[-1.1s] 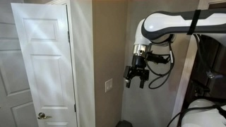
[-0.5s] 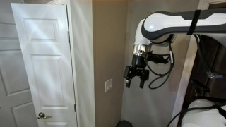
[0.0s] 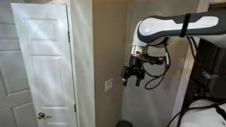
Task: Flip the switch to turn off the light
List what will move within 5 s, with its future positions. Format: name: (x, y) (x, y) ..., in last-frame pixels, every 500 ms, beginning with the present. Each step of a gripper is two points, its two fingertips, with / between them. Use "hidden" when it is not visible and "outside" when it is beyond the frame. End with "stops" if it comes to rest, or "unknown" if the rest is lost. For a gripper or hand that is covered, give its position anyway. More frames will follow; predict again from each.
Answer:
gripper: (137, 86)/(125, 86) (126, 79)/(119, 79) (120, 78)/(117, 78) (116, 78)/(116, 78) (116, 78)/(115, 78) (115, 78)/(115, 78) (114, 79)/(114, 79) (113, 82)/(113, 82) (111, 82)/(111, 82) (111, 82)/(111, 82) (111, 85)/(111, 85)

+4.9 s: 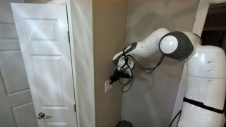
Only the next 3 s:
gripper: (111, 84)/(111, 84) (111, 89)/(111, 89) (111, 88)/(111, 88) (110, 88)/(110, 89) (109, 89)/(109, 89) (109, 89)/(109, 89) (111, 92)/(111, 92)

